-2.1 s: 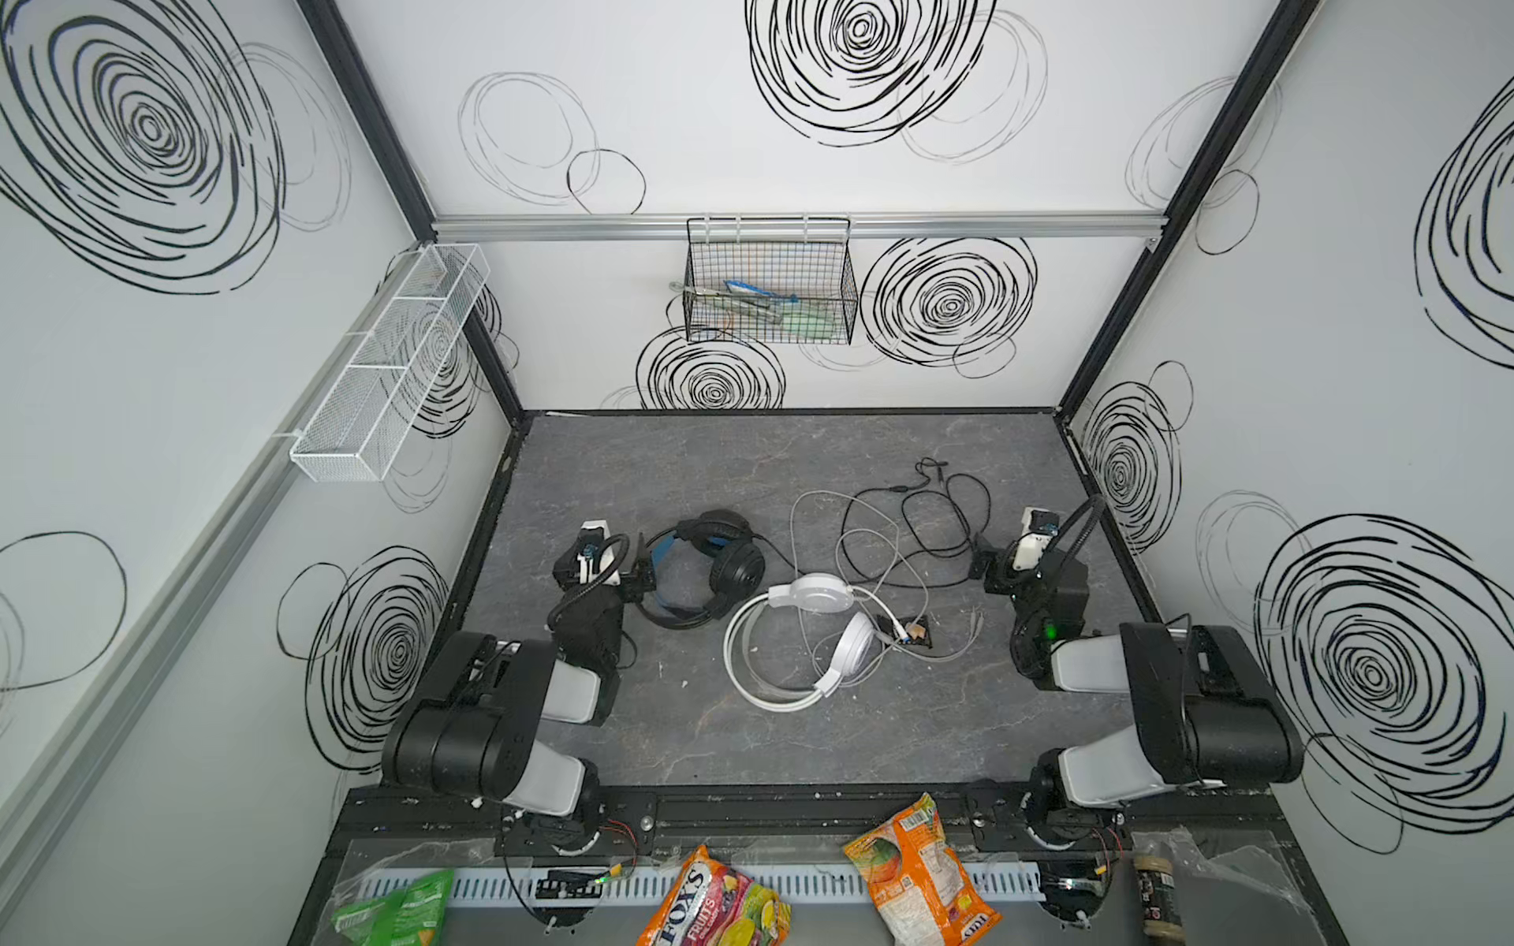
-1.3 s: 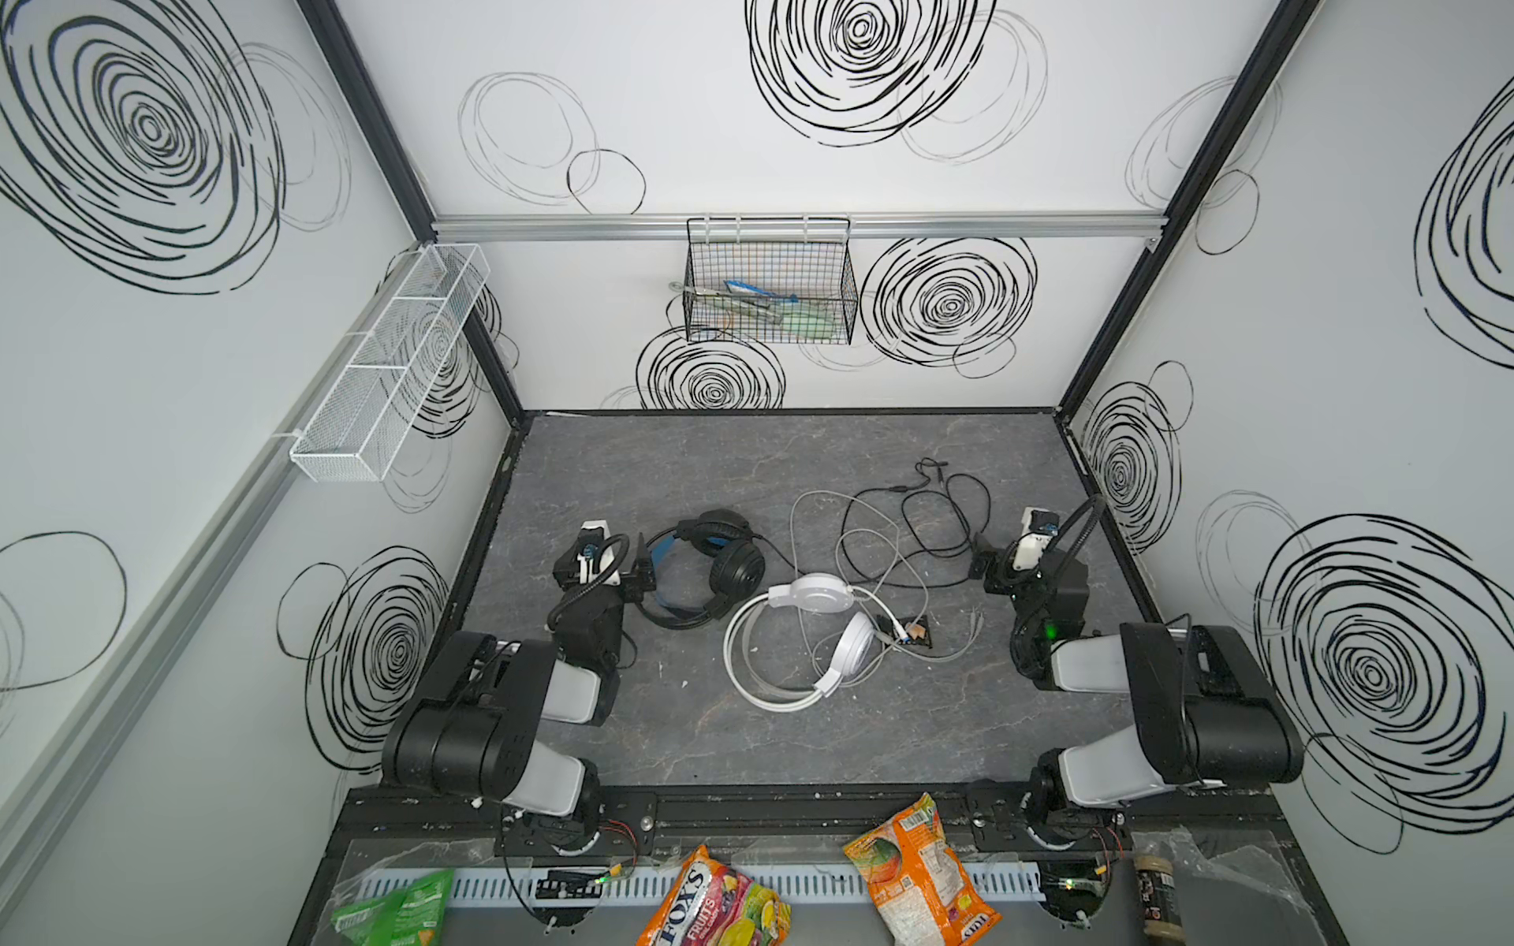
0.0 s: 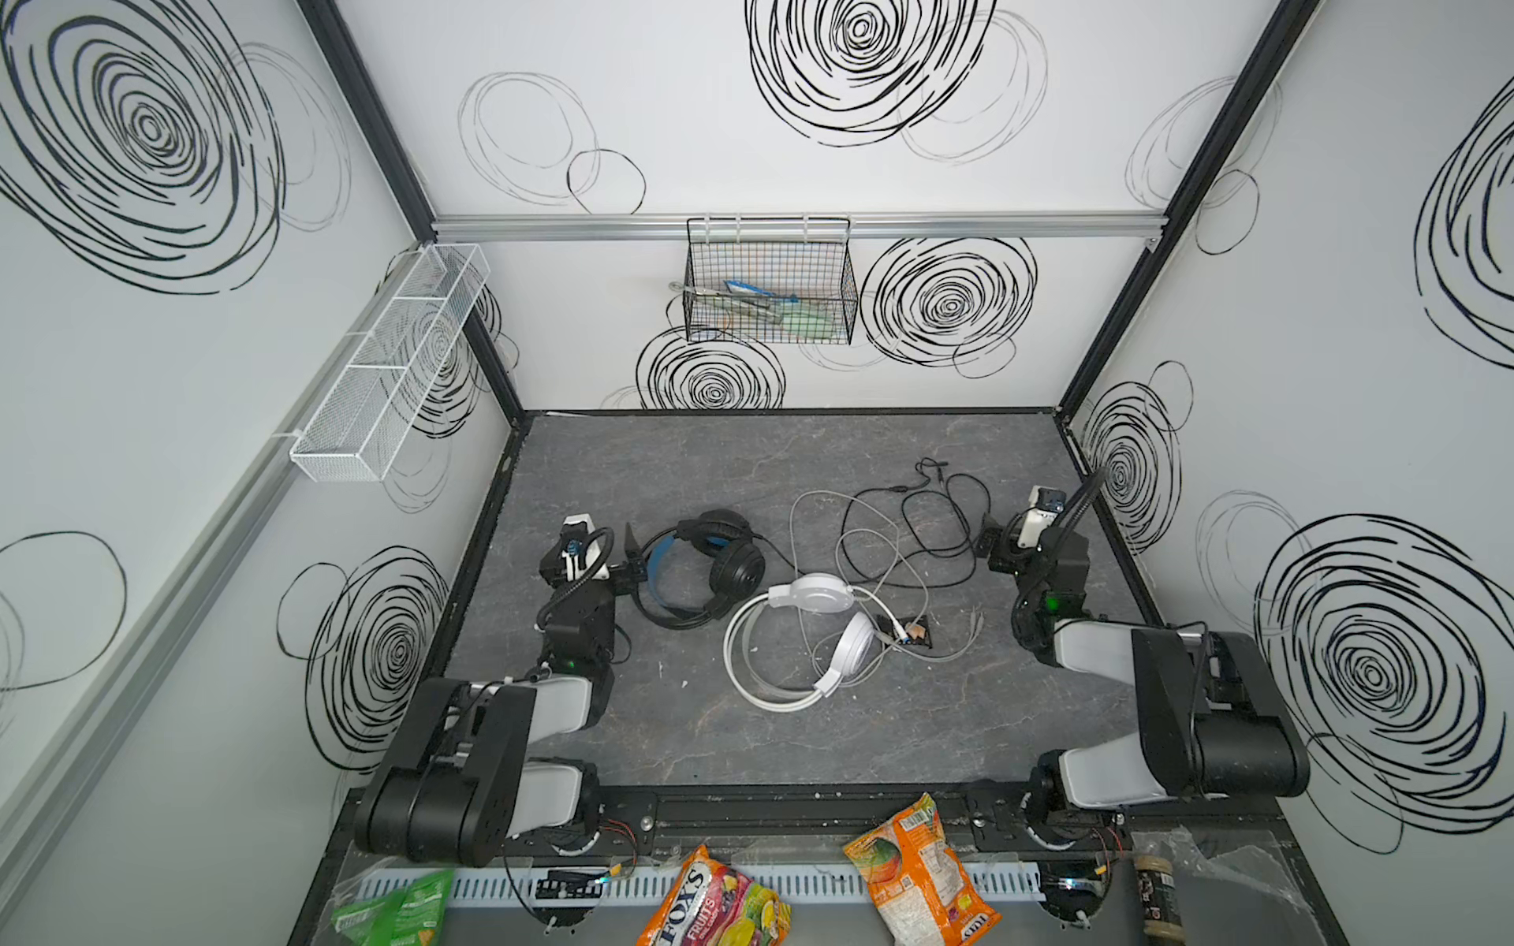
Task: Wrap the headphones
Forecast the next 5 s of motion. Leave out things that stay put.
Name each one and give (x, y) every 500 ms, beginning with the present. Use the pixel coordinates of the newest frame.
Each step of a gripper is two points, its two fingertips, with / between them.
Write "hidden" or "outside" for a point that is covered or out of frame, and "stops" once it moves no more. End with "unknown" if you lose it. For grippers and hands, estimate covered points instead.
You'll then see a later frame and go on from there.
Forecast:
robot's left gripper: (570, 536)/(628, 527) (584, 518)/(642, 509) (675, 520)/(728, 512) (699, 565)/(752, 557) (697, 609)/(750, 591) (701, 632)/(755, 610) (701, 649)/(755, 626) (708, 657)/(762, 634) (720, 663)/(766, 645) (729, 662)/(762, 651) (743, 618)/(753, 616)
robot's right gripper: (986, 515)/(1042, 521) (967, 456)/(1025, 460) (915, 471)/(969, 475) (859, 500)/(912, 495) (845, 526)/(895, 509) (846, 548)/(892, 528) (847, 551)/(894, 531) (858, 553)/(906, 531) (871, 557)/(919, 536) (880, 550)/(929, 531) (886, 547)/(935, 529)

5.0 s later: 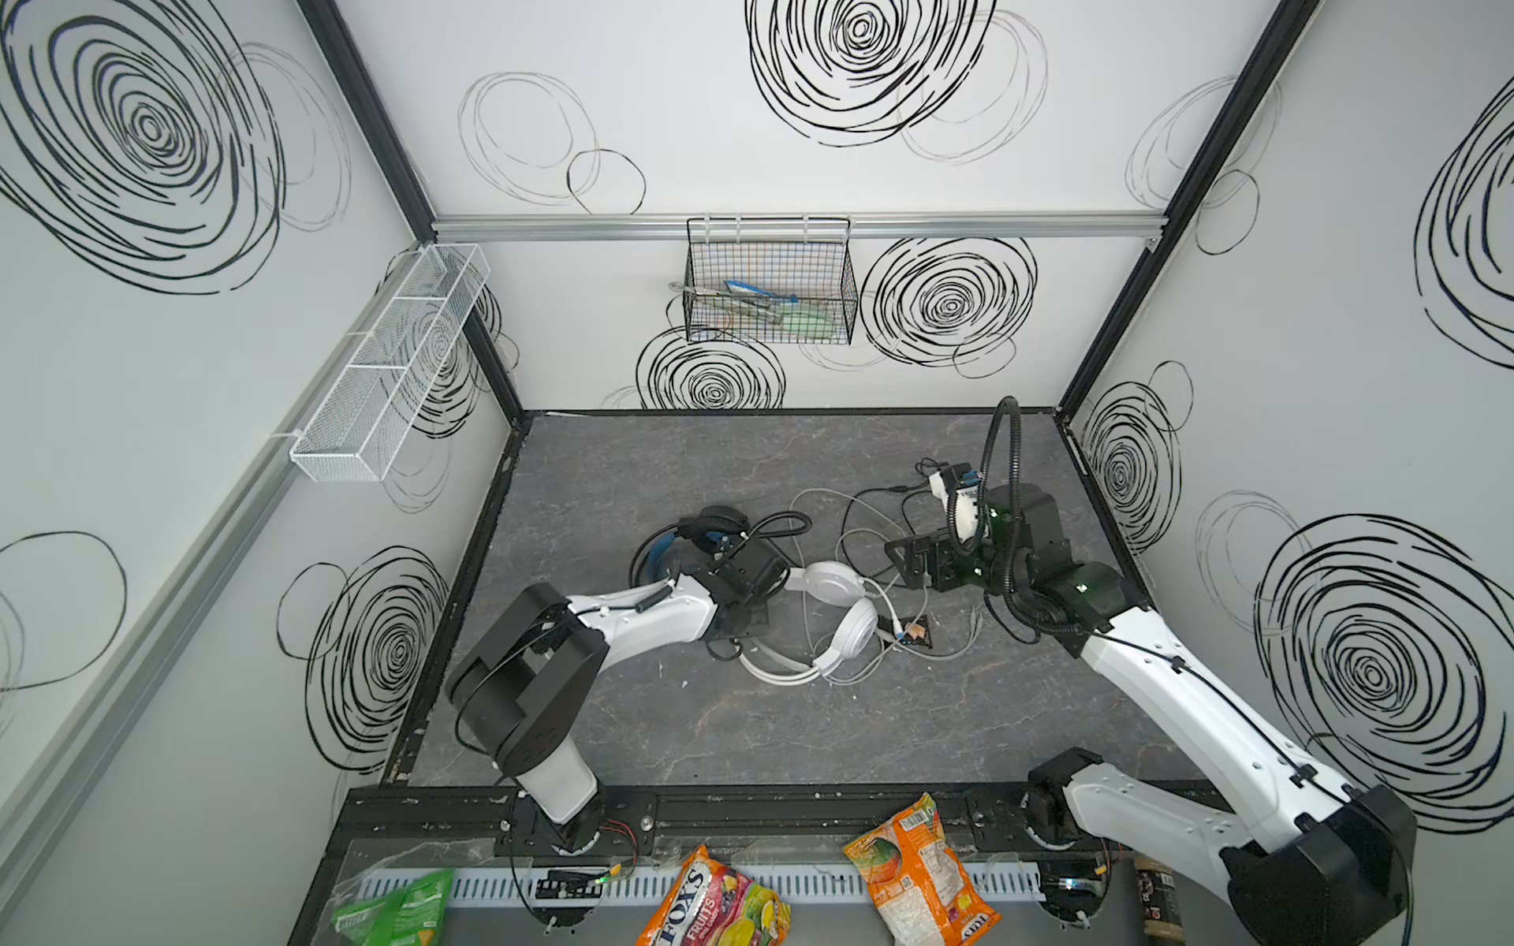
white headphones with cable: (809, 622) (816, 577) (826, 603) (822, 605) (821, 605) (821, 605) (821, 605) (822, 605) (823, 605) (826, 601) (847, 532)
robot's left gripper: (742, 618)/(753, 616) (758, 563)/(761, 563) (771, 570)/(778, 573) (756, 553)/(801, 564) (744, 588)/(803, 585) (739, 626)/(795, 612) (750, 635)/(798, 618) (754, 626)/(791, 613) (760, 619)/(775, 614) (763, 598)/(765, 597) (769, 504)/(772, 504)
robot's right gripper: (886, 547)/(935, 529) (894, 543)/(944, 525) (899, 532)/(951, 513) (904, 527)/(956, 507) (903, 530)/(954, 510) (901, 533)/(952, 514) (901, 534)/(953, 514) (901, 536)/(952, 516) (907, 533)/(961, 514) (906, 534)/(959, 514) (908, 533)/(953, 493)

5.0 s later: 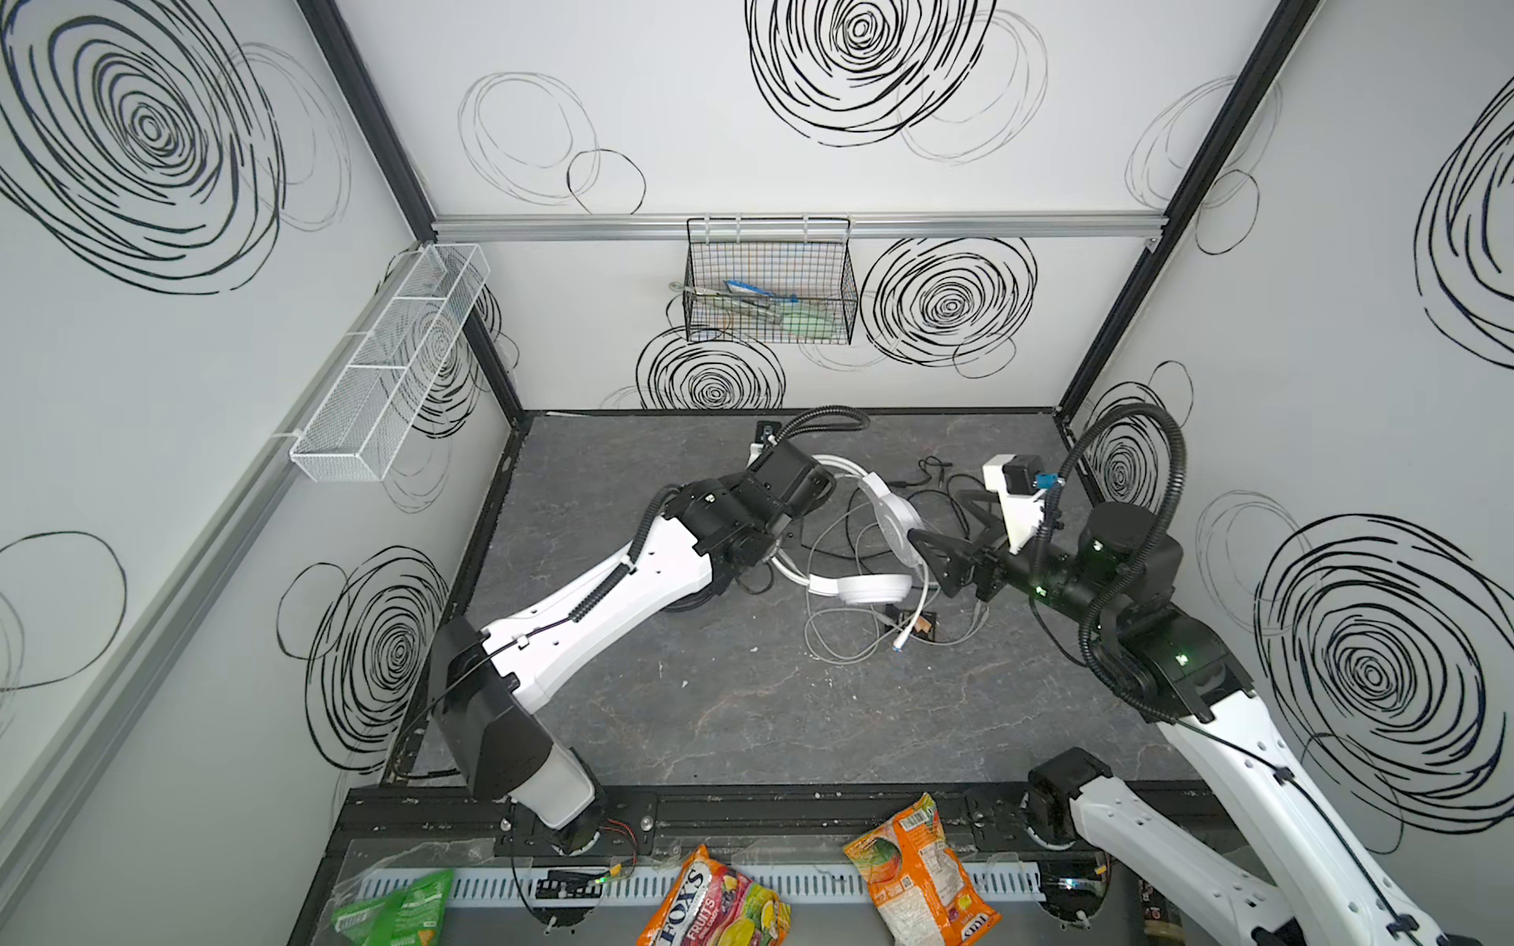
white headphones with cable: (847, 532) (819, 530) (803, 485) (794, 424) (791, 416) (781, 403) (761, 396) (740, 401) (741, 455) (805, 542) (851, 604)
robot's left gripper: (769, 504)/(772, 504) (735, 478)/(738, 479) (724, 411)/(728, 412) (699, 371)/(702, 371) (687, 368)/(690, 368) (672, 364)/(675, 364) (653, 361)/(656, 361) (637, 367)/(640, 367) (651, 428)/(654, 428) (740, 495)/(743, 496) (789, 534)/(792, 535)
robot's right gripper: (908, 533)/(953, 493) (924, 541)/(968, 486) (922, 581)/(956, 515) (903, 583)/(932, 519) (883, 587)/(902, 540) (879, 601)/(894, 563) (879, 593)/(887, 571) (893, 564)/(893, 563) (959, 477)/(960, 476) (917, 477)/(918, 476) (892, 490)/(892, 489)

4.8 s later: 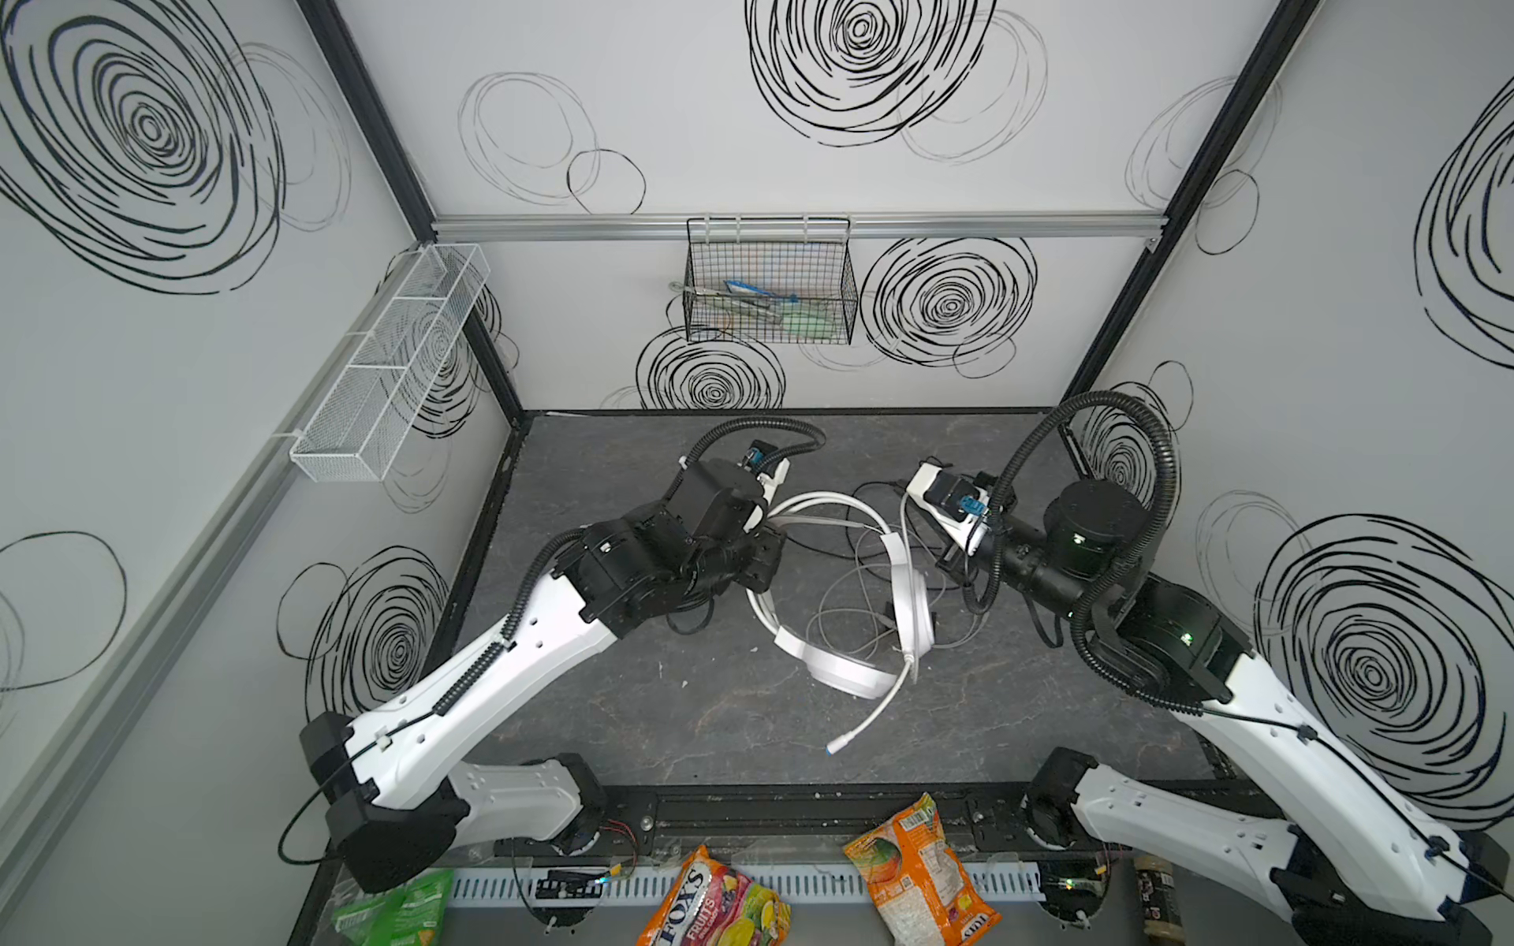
white headphones with cable: (842, 596) (863, 617) (870, 624) (876, 630) (892, 634) (923, 634) (949, 601) (969, 558) (989, 516) (978, 491) (973, 476)
robot's left gripper: (777, 530)/(779, 531) (803, 545)/(806, 546) (813, 561)/(816, 562) (812, 561)/(814, 562) (828, 557)/(830, 558) (856, 556)/(858, 558) (878, 525)/(880, 526) (878, 465)/(880, 466) (886, 450)/(889, 450) (873, 432)/(875, 432) (868, 423)/(870, 423)
robot's right gripper: (897, 485)/(897, 484) (888, 500)/(896, 488) (890, 511)/(912, 484) (897, 501)/(921, 473) (907, 501)/(933, 473) (898, 516)/(923, 485) (892, 517)/(917, 486) (877, 525)/(900, 496) (860, 542)/(878, 516) (853, 555)/(858, 546) (834, 575)/(845, 556)

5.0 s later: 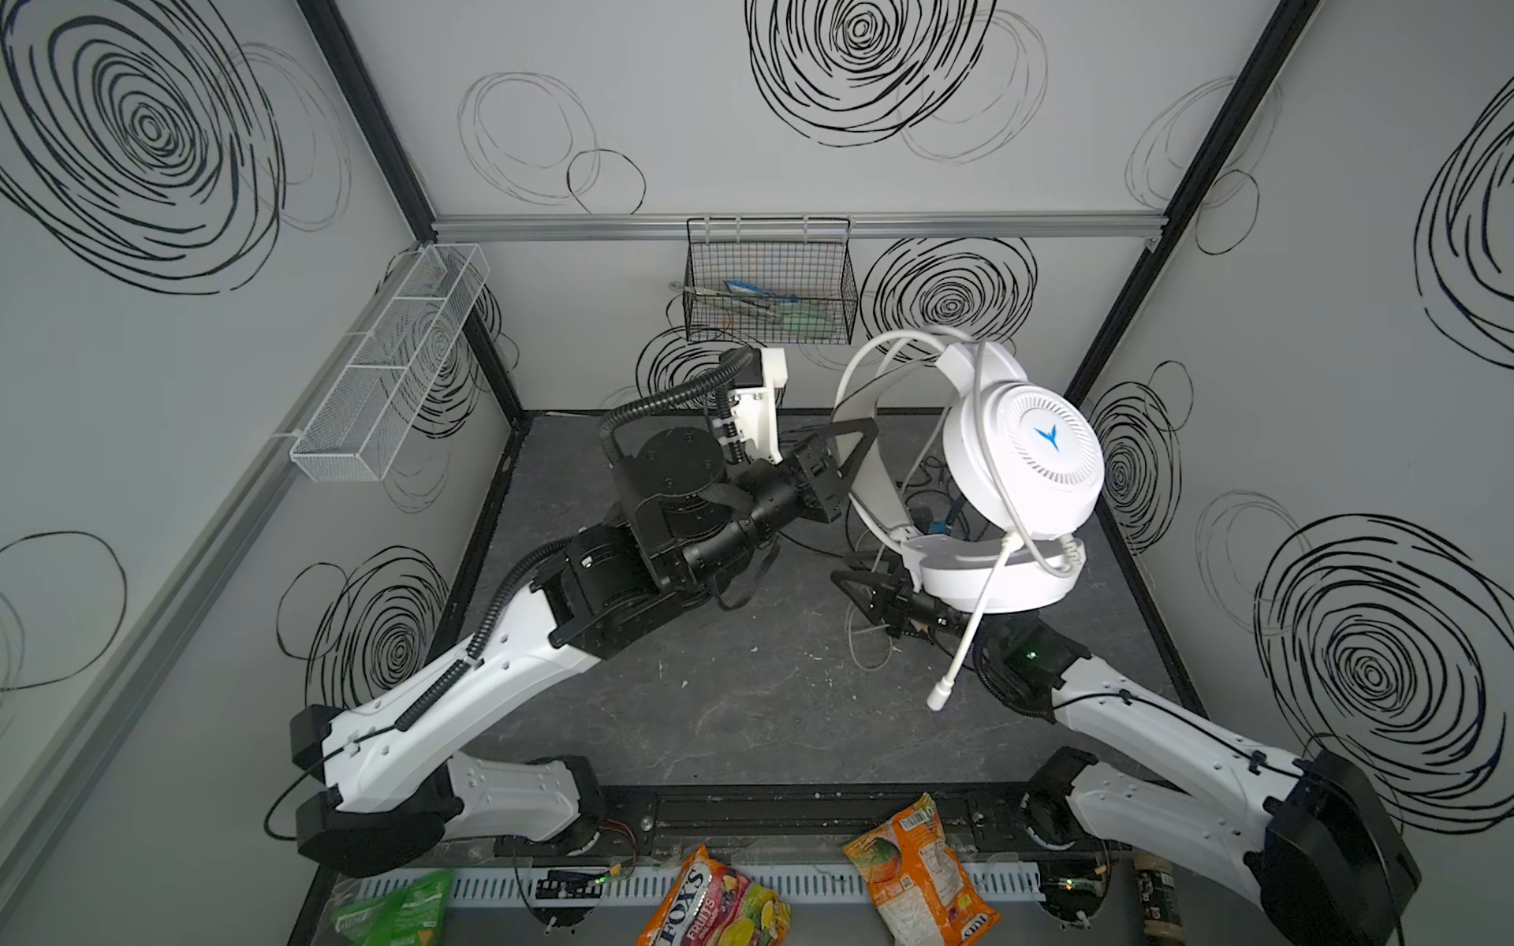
white headphones with cable: (972, 475) (918, 430) (866, 374) (838, 375) (833, 427) (833, 491) (836, 539) (848, 568) (852, 588) stops
robot's left gripper: (868, 422)/(870, 422) (822, 407)/(824, 406) (755, 367)/(757, 366) (748, 389)/(751, 388) (732, 411)/(735, 410) (763, 446)/(766, 446) (760, 478)/(763, 479) (782, 494)/(784, 496) (794, 514)/(796, 515) stops
robot's right gripper: (832, 576)/(844, 558) (822, 586)/(822, 585) (818, 611)/(819, 610) (809, 612)/(809, 611) (839, 579)/(839, 579) (855, 552)/(855, 551) (881, 530)/(882, 530) (911, 497)/(915, 493) (932, 482)/(939, 475) (944, 482)/(952, 476) (951, 486)/(965, 475)

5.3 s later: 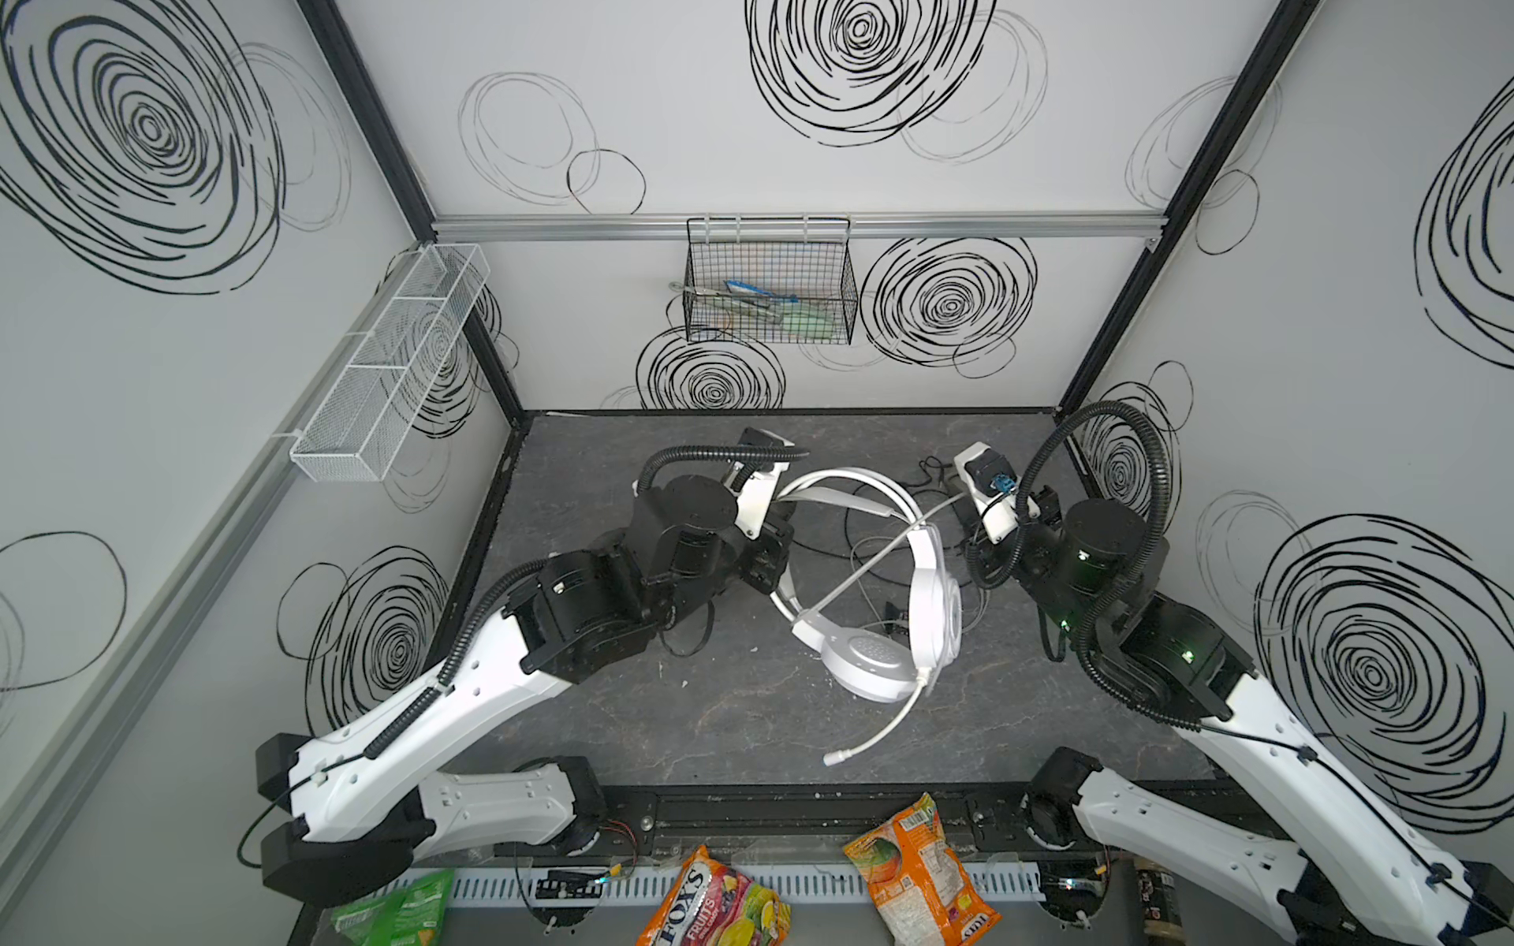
white headphones with cable: (866, 587) (903, 545) (933, 511) (958, 471) (967, 406) (960, 372) (924, 344) (844, 334) (820, 394) (823, 459) (828, 508)
robot's left gripper: (793, 503)/(795, 505) (809, 461)/(812, 462) (828, 438)/(831, 440) (848, 405)/(850, 405) (841, 351)/(843, 351) (843, 341)/(845, 340) (808, 333)/(810, 332) (728, 336)/(730, 334) (710, 378)/(713, 377) (742, 421)/(745, 421) (757, 452)/(760, 453)
robot's right gripper: (946, 481)/(964, 468) (933, 466)/(952, 453) (914, 459)/(925, 452) (891, 485)/(901, 475) (876, 508)/(884, 500) (856, 530)/(860, 525) (820, 572)/(820, 571) (802, 615)/(803, 614) (806, 613)/(806, 611) (842, 558)/(843, 557) (888, 492)/(889, 490)

